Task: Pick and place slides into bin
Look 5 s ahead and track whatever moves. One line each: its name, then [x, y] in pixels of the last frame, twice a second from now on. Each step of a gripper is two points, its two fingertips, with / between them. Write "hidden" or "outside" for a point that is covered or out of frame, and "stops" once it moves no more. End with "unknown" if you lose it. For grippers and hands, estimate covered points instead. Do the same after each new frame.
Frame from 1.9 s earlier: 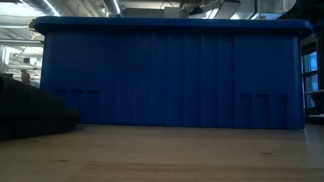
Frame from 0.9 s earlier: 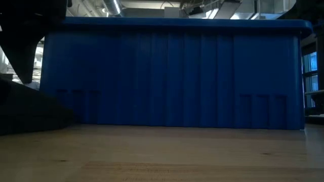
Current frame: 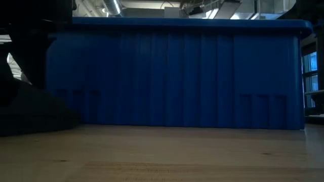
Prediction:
dark slide sandal: [23, 108] [25, 108] [18, 101] hidden hidden [139, 23] hidden hidden hidden hidden hidden
left gripper: [40, 94]/[8, 106] [39, 94]/[15, 103] [26, 78]/[5, 83] outside outside [142, 15]/[134, 13] [142, 43]/[133, 42] [134, 66]/[124, 66] [132, 75]/[122, 75] [132, 78]/[121, 78] [132, 78]/[119, 78]

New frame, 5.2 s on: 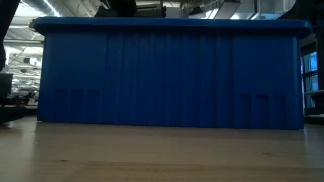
left gripper: [133, 77]/[117, 77] [132, 67]/[116, 67] [142, 58]/[127, 58] [154, 49]/[138, 49] [146, 55]/[130, 55] [146, 66]/[131, 66] [152, 70]/[137, 70] [158, 71]/[144, 71] [158, 73]/[146, 73] [155, 75]/[144, 75] [151, 82]/[141, 82]

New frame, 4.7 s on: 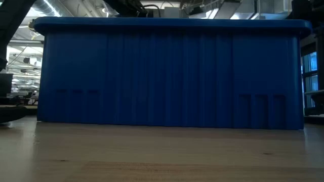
left gripper: [154, 76]/[143, 76] [149, 86]/[139, 86] [147, 91]/[137, 91] [144, 94]/[134, 94] [147, 85]/[137, 85] [150, 81]/[140, 81] [151, 80]/[141, 80] [147, 89]/[137, 89] [144, 96]/[133, 96] [141, 100]/[131, 100] [142, 98]/[132, 98]

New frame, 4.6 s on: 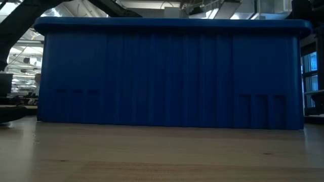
left gripper: [141, 100]/[131, 100] [142, 98]/[132, 98] [144, 95]/[133, 95] [144, 94]/[134, 94] outside outside outside outside outside outside outside

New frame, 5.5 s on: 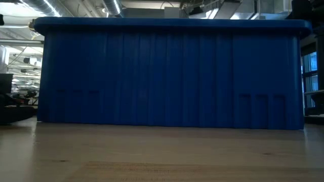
dark slide sandal: [8, 113] [9, 112] [10, 110] [11, 98] hidden hidden [105, 20] hidden hidden hidden hidden
left gripper: outside outside outside outside outside outside [109, 25]/[100, 24] [105, 47]/[95, 47] [102, 69]/[92, 69] [104, 78]/[94, 78] [105, 76]/[93, 76]

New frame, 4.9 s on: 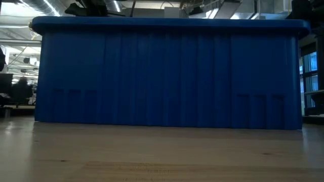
blue plastic bin: [170, 72] [168, 72] [167, 72] [167, 72] [167, 72] [167, 72] [167, 72] [166, 71] [165, 70] [165, 69] [163, 68]
left gripper: [105, 78]/[94, 78] [104, 68]/[91, 68] [104, 58]/[89, 58] [120, 51]/[105, 51] [128, 57]/[113, 57] [127, 73]/[112, 73] [127, 92]/[115, 92] [126, 94]/[114, 94] [121, 94]/[110, 94] stops

